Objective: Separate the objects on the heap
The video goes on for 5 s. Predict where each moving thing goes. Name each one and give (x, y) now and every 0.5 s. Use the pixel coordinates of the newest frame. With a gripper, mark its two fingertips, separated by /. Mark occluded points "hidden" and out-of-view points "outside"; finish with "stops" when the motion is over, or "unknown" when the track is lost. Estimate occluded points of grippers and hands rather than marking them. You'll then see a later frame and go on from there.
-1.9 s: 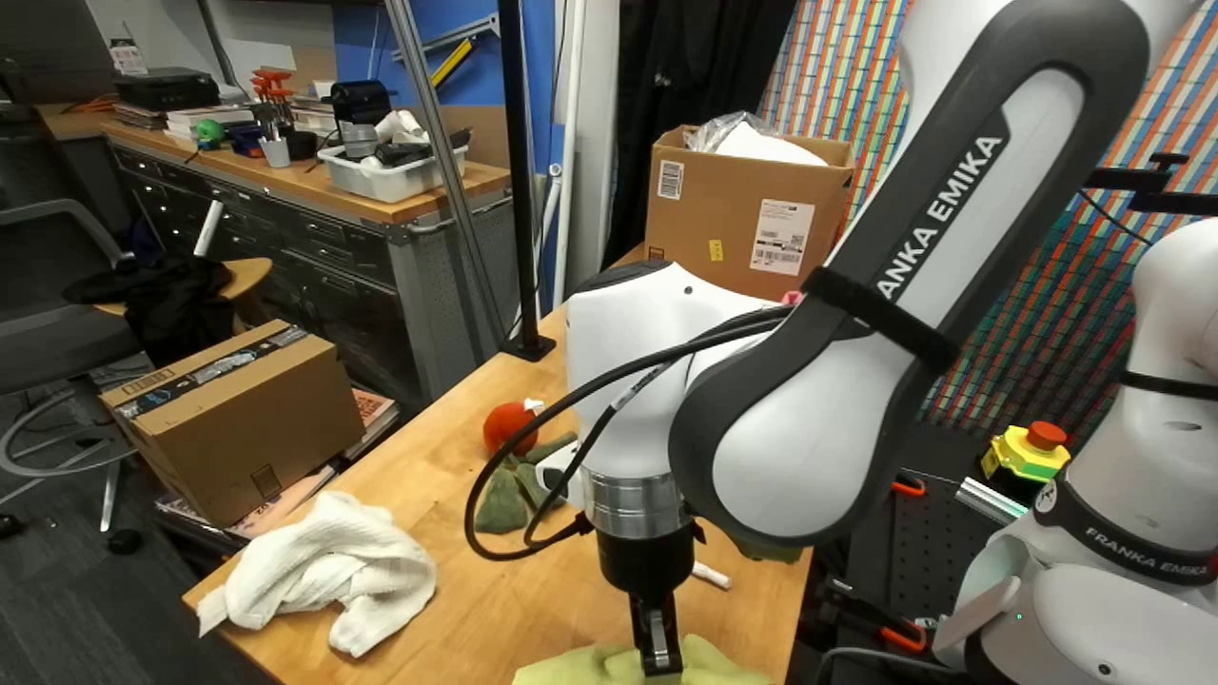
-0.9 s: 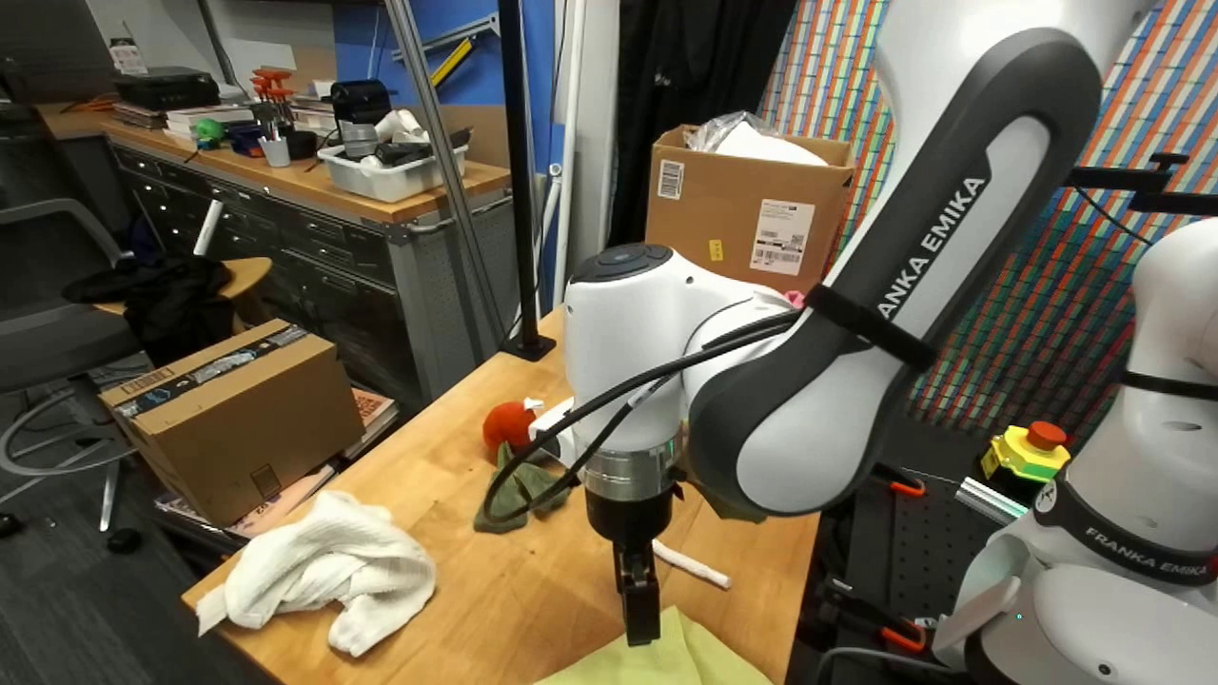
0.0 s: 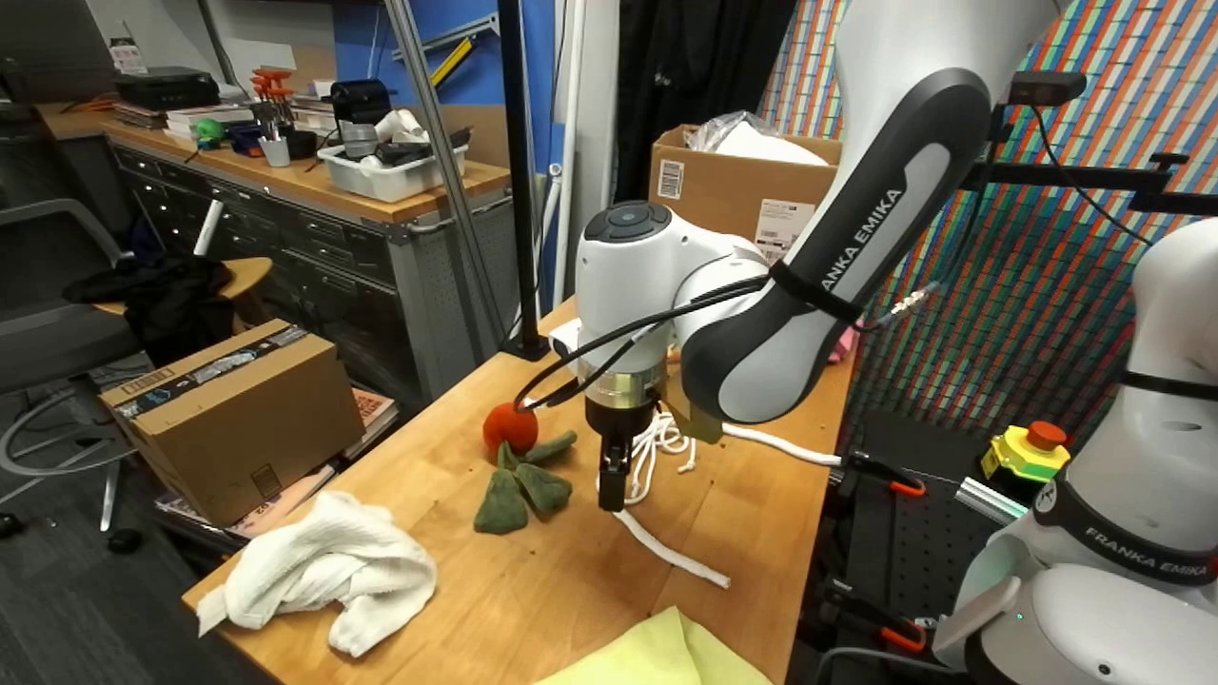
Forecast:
gripper: (619, 449)/(614, 507) (625, 424)/(606, 473) (638, 423)/(614, 470) (645, 418)/(616, 462) (658, 420)/(628, 463) (670, 426)/(637, 466) (674, 432)/(639, 470) (684, 442)/(646, 477) (690, 448)/(651, 481) (685, 452)/(656, 477) (675, 459)/(662, 471)

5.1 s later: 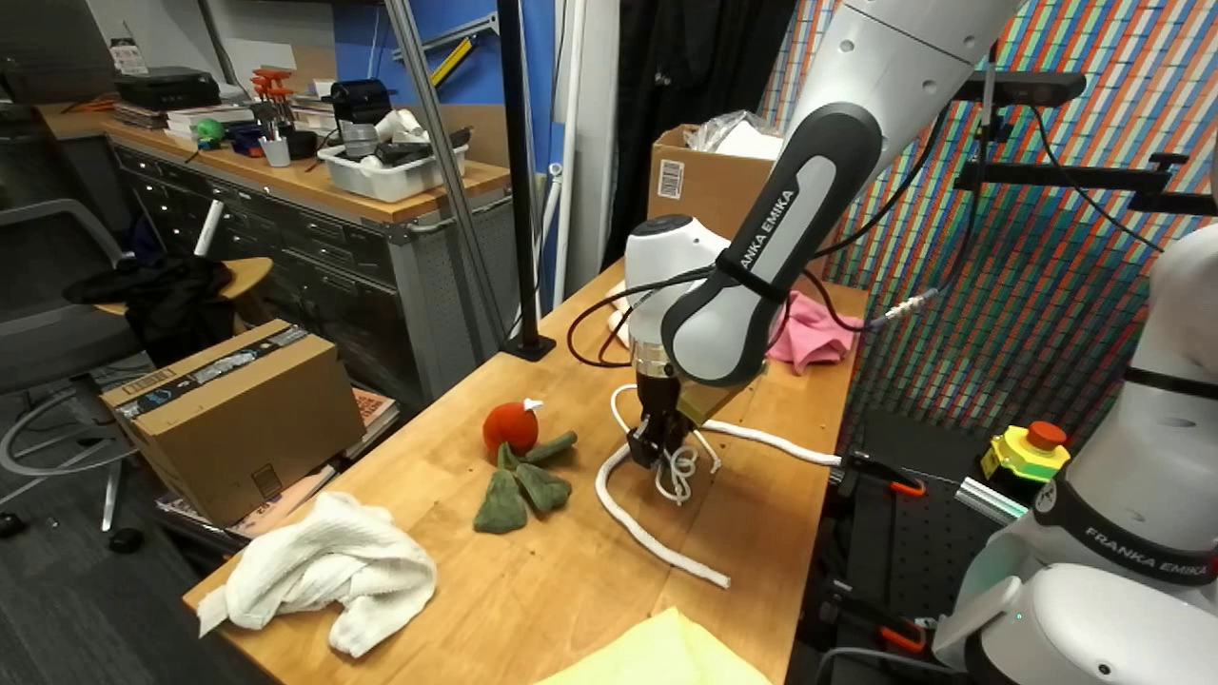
thin white cord: (668, 451) (672, 442) (661, 404) (649, 363) (636, 316) (625, 268) (615, 263) (598, 296) (591, 300) (589, 318) (589, 336)
thick white rope: (687, 485) (687, 485) (687, 485) (687, 485) (685, 474) (681, 448) stops
gripper: (671, 460)/(664, 467) (675, 446)/(671, 451) (670, 392)/(667, 397) (652, 316)/(648, 320) (634, 218)/(629, 221) (612, 152)/(606, 152) (597, 116)/(590, 115) (591, 101)/(583, 100) (575, 118)/(568, 117) (561, 177)/(554, 177) (563, 232)/(556, 233)

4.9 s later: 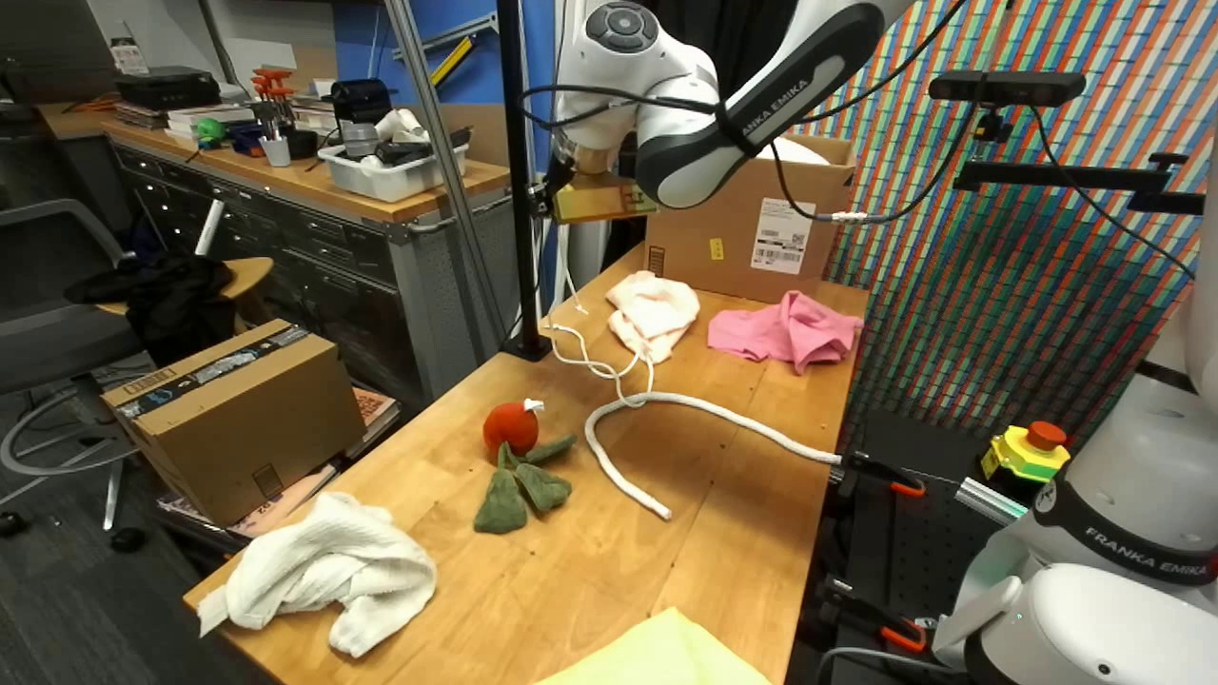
thin white cord: (588, 333) (590, 341) (591, 345) (594, 350) (597, 353) stops
gripper: (561, 222)/(555, 223) (565, 243)/(559, 244) (569, 251)/(560, 252) (580, 249)/(545, 258) (605, 258)/(561, 273) (664, 295)/(628, 320) (709, 319)/(685, 351) (718, 336)/(705, 370) (717, 359)/(712, 392) (713, 384)/(709, 413) (712, 394)/(710, 422)

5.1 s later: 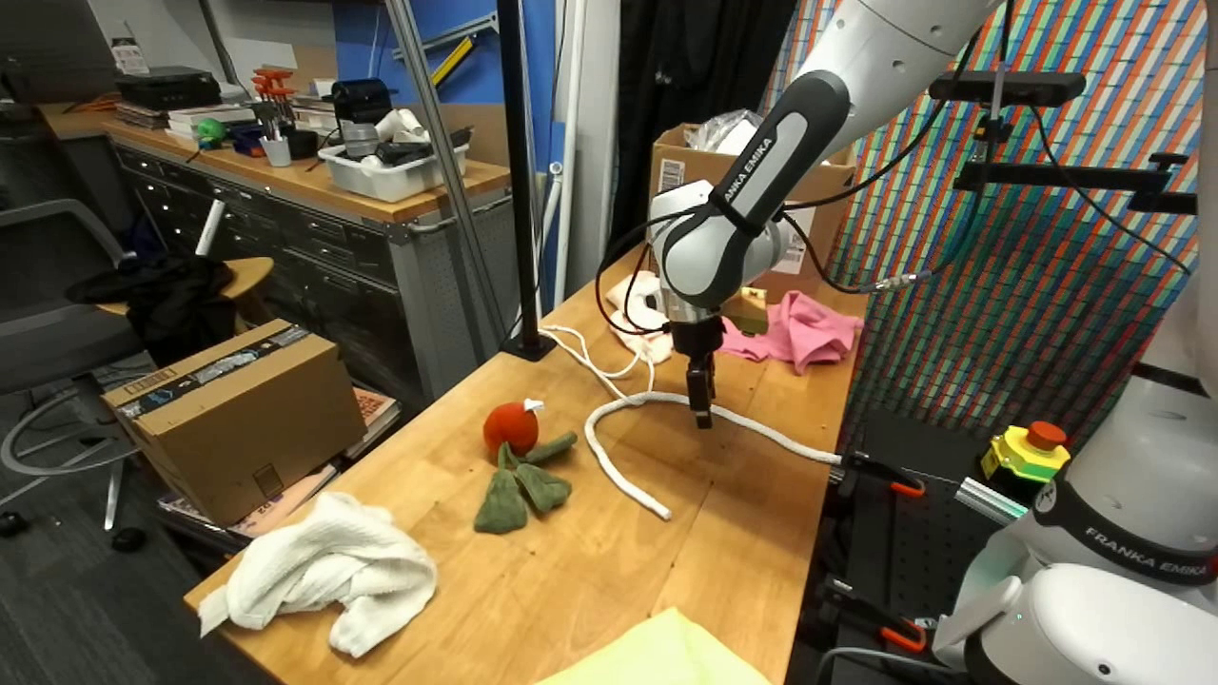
thick white rope: (678, 441) (678, 441) (677, 442) (679, 440) (688, 421) (698, 383) (704, 365) (715, 342) (724, 322) (723, 341) (716, 383)
gripper: (710, 397)/(707, 425) (704, 402)/(702, 432) (703, 406)/(701, 426) (703, 407)/(702, 411) (711, 375)/(711, 379) (720, 331)/(719, 335) (728, 312)/(727, 316) (742, 290)/(740, 293) (757, 271)/(755, 275) (762, 283)/(760, 286) (743, 349)/(743, 353)

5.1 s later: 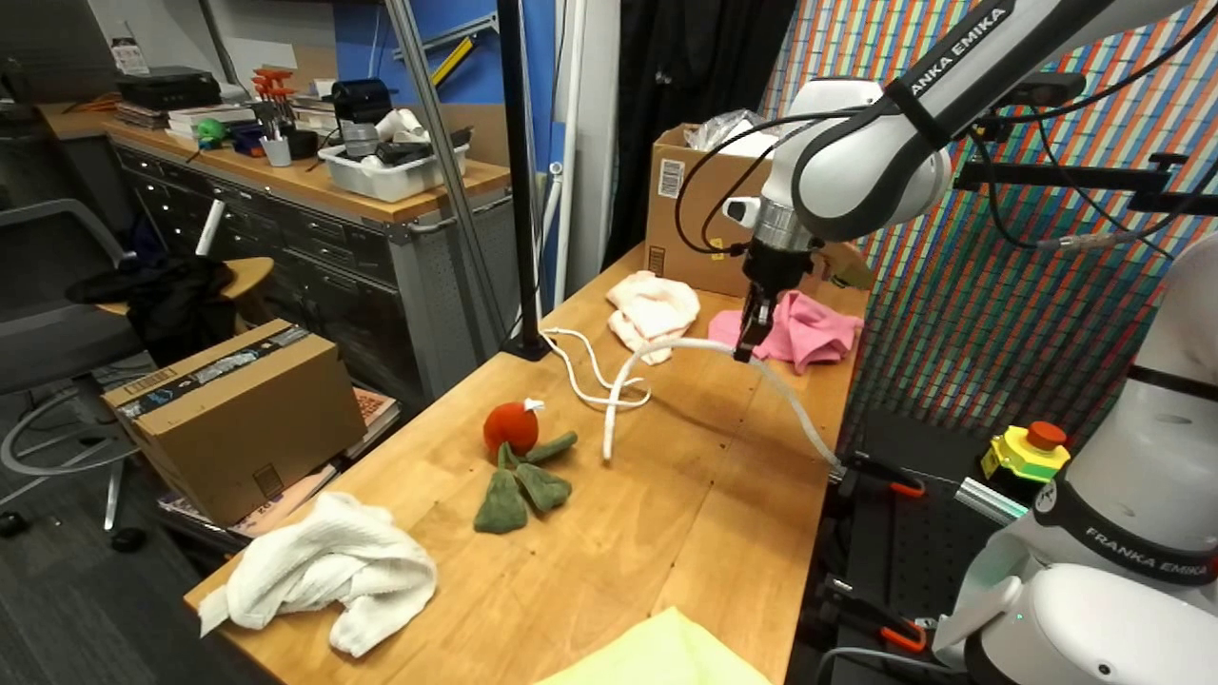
thin white cord: (594, 375) (594, 384) (599, 376) (596, 373) (593, 369) (588, 367) (580, 363) (575, 337) stops
thick white rope: (716, 388) (703, 395) (707, 369) (706, 344) (703, 301) (700, 256) (701, 231) (708, 240) (728, 298) (739, 347) (746, 404)
gripper: (741, 355)/(741, 358) (737, 354)/(738, 357) (744, 317)/(745, 320) (747, 289)/(748, 291) (742, 245)/(744, 247) (744, 197)/(745, 199) (750, 166)/(751, 166) (753, 175)/(755, 176) (762, 230)/(764, 230) (769, 280)/(772, 280) (772, 340)/(775, 341)

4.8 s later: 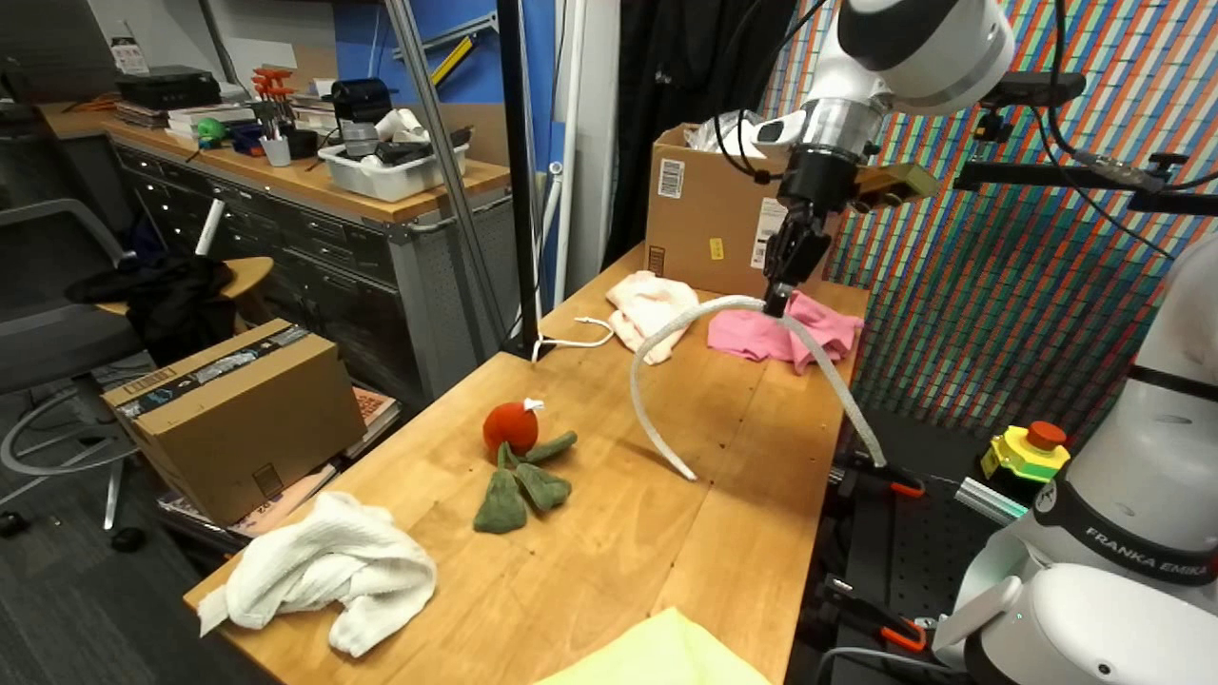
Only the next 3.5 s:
thick white rope: (740, 371) (753, 450) (742, 470) (715, 472) (702, 475) stops
gripper: (771, 316)/(774, 317) (770, 372)/(773, 373) (743, 391)/(745, 393) (701, 399)/(701, 402) (688, 406)/(687, 409) (696, 386)/(692, 404) (722, 345)/(716, 375) (744, 293)/(755, 321)

